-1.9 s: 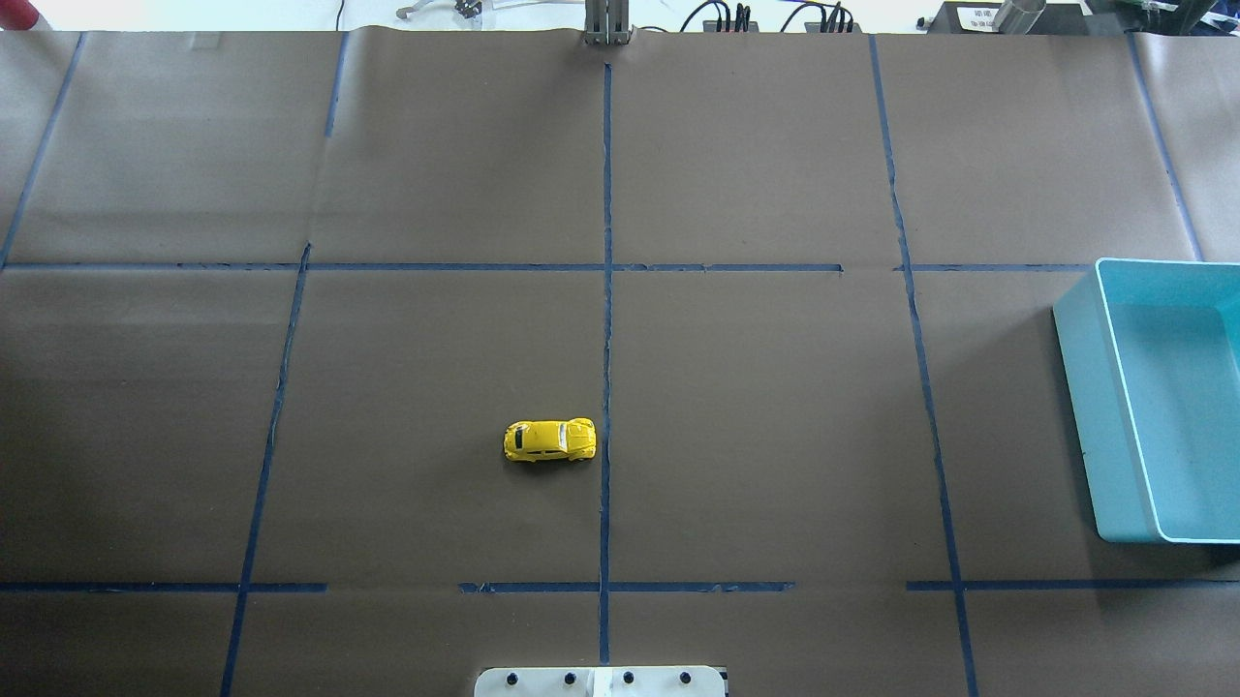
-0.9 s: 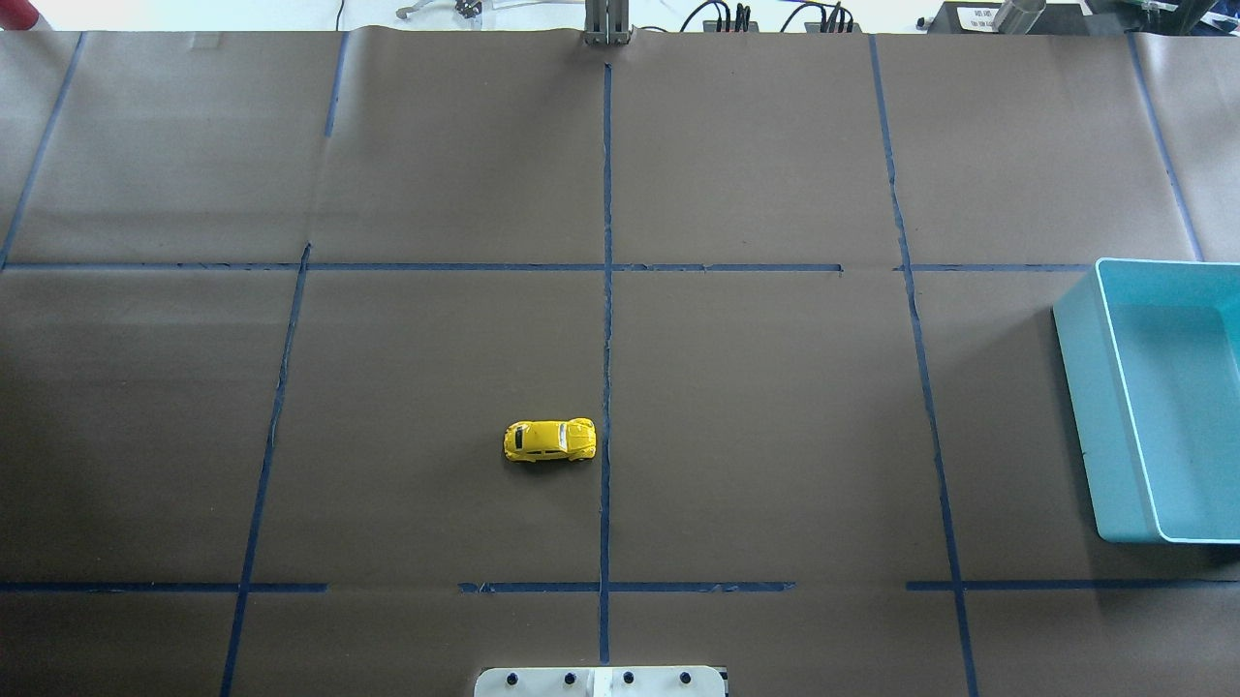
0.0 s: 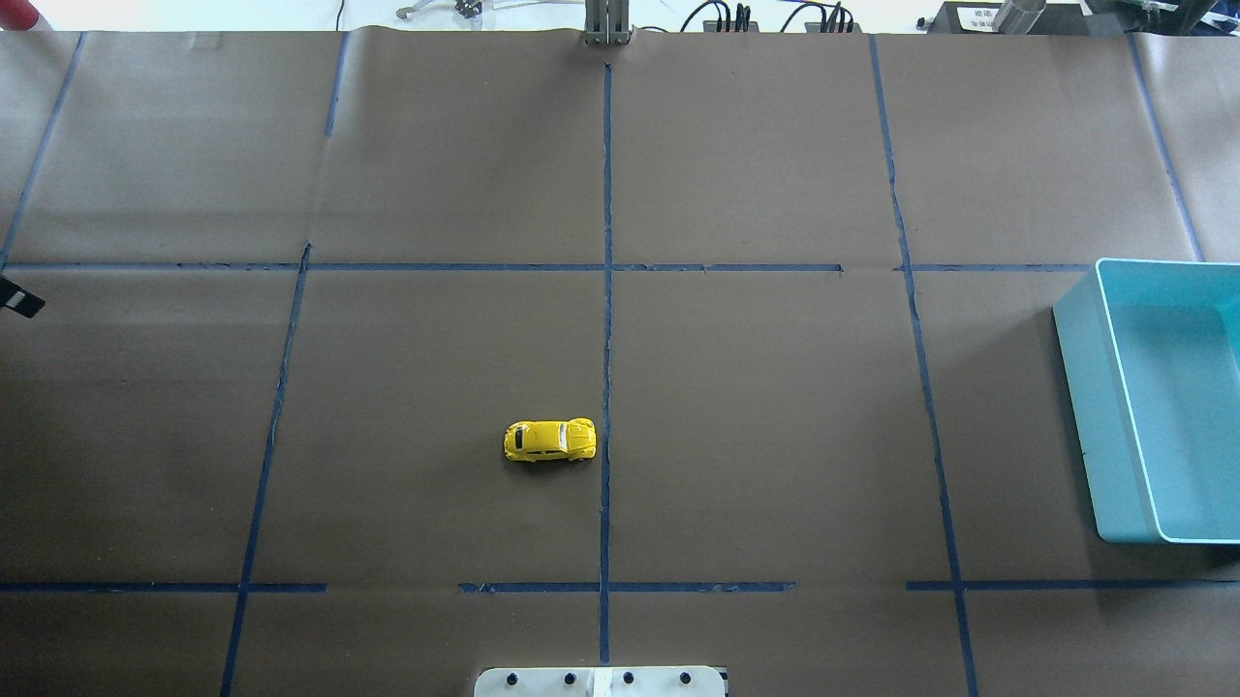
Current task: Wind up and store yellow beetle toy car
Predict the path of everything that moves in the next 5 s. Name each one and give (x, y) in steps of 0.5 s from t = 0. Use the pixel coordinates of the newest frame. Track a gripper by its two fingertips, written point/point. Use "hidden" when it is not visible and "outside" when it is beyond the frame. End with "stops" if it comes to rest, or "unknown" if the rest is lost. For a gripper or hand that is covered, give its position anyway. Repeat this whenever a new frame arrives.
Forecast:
robot's left gripper: outside/(36, 310) (183, 302)/(210, 359) (380, 360)/(390, 432) (491, 380)/(501, 458) (578, 351)/(579, 427) (608, 359)/(594, 433) (586, 378)/(571, 451) (574, 385)/(557, 456) (585, 394)/(572, 464) (585, 406)/(574, 476) (579, 409)/(568, 476)

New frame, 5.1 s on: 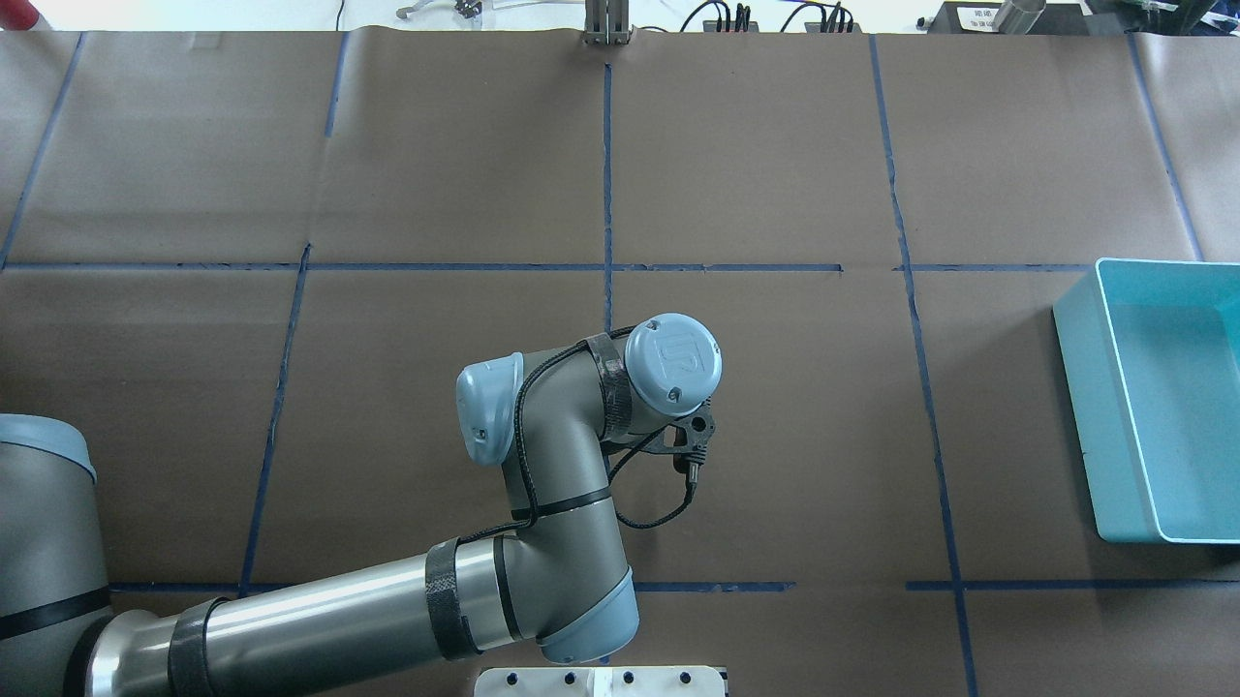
yellow beetle toy car: hidden hidden hidden hidden (624, 368) (626, 370) (624, 370) (614, 370) (603, 368) (591, 366) (579, 368)
robot's left gripper: (577, 412)/(567, 472) (575, 413)/(568, 451) (588, 367)/(582, 406) (631, 341)/(627, 380) (648, 348)/(645, 386) (647, 351)/(644, 389) (644, 353)/(641, 391) (636, 352)/(633, 389) (624, 347)/(620, 383) (614, 347)/(610, 384) (603, 349)/(599, 386)

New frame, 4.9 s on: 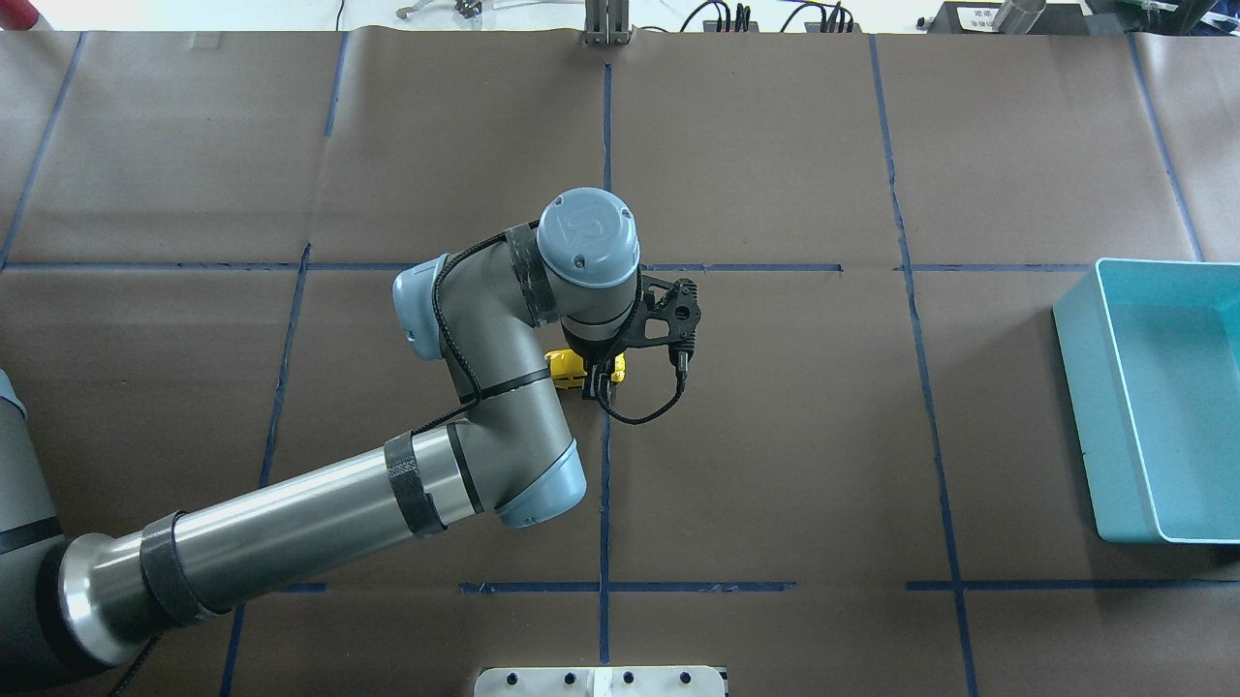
yellow beetle toy car: (581, 368) (564, 372) (549, 370) (533, 373) (517, 374) (501, 372) (499, 373) (520, 377) (693, 382) (964, 385) (1015, 385)
robot's left gripper: (604, 349)/(600, 386) (588, 352)/(584, 389) (572, 352)/(567, 388) (558, 354)/(553, 390) (544, 357)/(539, 392) (528, 355)/(523, 390) (519, 356)/(514, 392) (518, 353)/(511, 399) (518, 342)/(508, 406) (517, 340)/(506, 405) (494, 322)/(486, 386)

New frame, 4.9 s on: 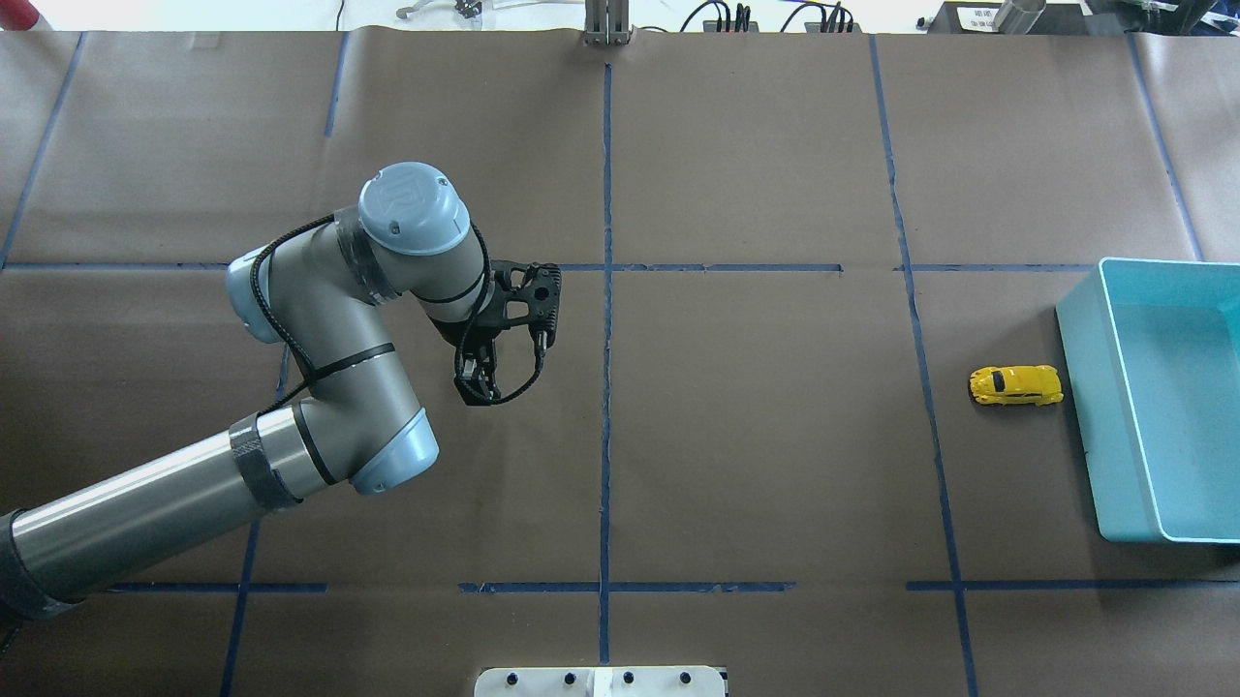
robot's left gripper: (500, 328)/(491, 392) (435, 256)/(433, 321) (353, 214)/(359, 278) (263, 229)/(274, 289) (139, 208)/(161, 266) outside outside outside outside stops
robot's right gripper: outside outside outside outside outside outside (1238, 294)/outside (1135, 305)/(1160, 242) (1027, 366)/(1028, 296) (1008, 410)/(999, 339) (1015, 426)/(1003, 356)

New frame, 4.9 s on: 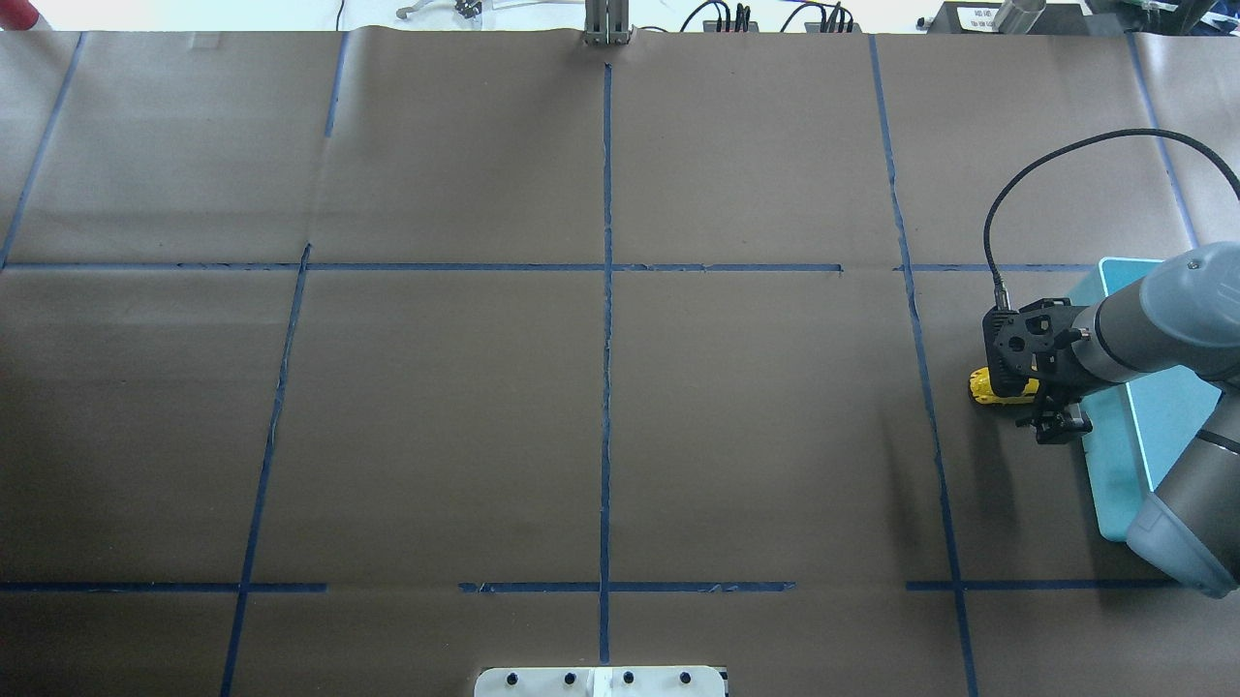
yellow beetle toy car: (1015, 385) (1015, 385) (1015, 385) (1017, 382) (1018, 379) (1055, 368) (1182, 386) (1211, 389) (1205, 395) (1196, 402) (1187, 410)
robot's right gripper: (1015, 426)/(1003, 356) (1018, 428)/(1005, 358) (1018, 431)/(1005, 363) (1011, 423)/(1000, 372) (1007, 406)/(999, 372) (1033, 396)/(1026, 358) (1158, 409)/(1150, 369) (1211, 413)/(1201, 376) (1195, 417)/(1188, 381) (1180, 427)/(1171, 392) (1182, 435)/(1171, 393)

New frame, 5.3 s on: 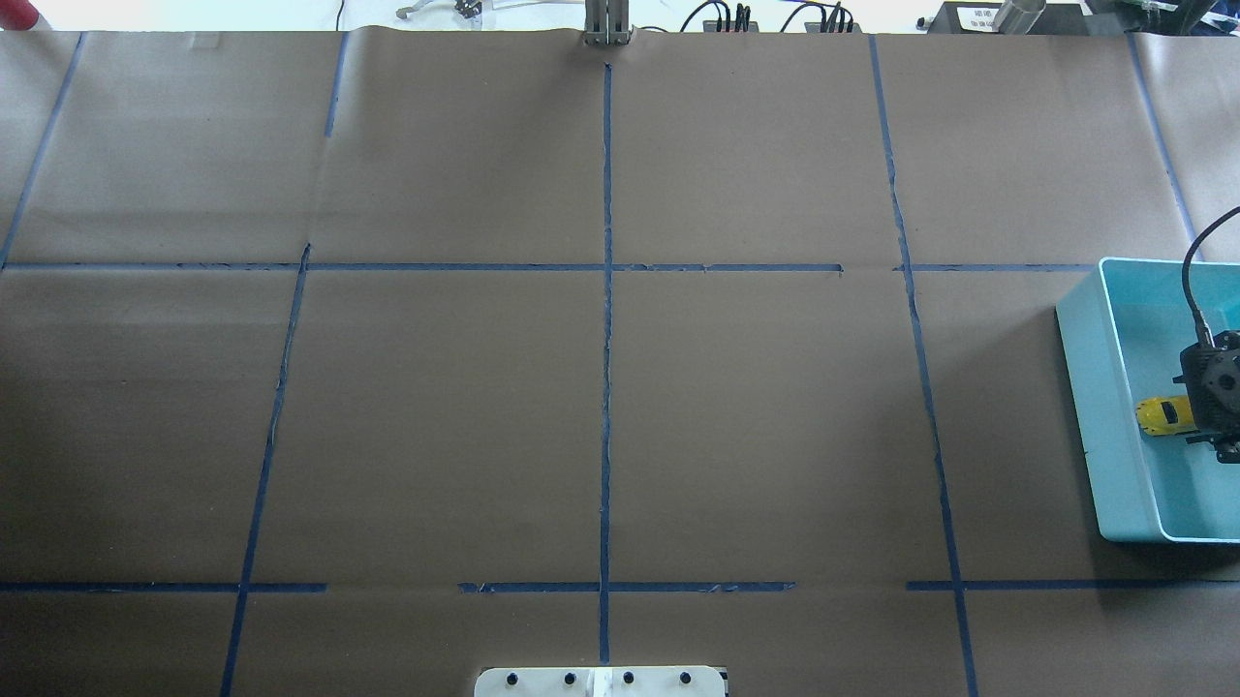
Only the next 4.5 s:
robot's right gripper: (1186, 448)/(1168, 380) (1233, 430)/(1221, 355) outside outside outside outside outside outside outside outside

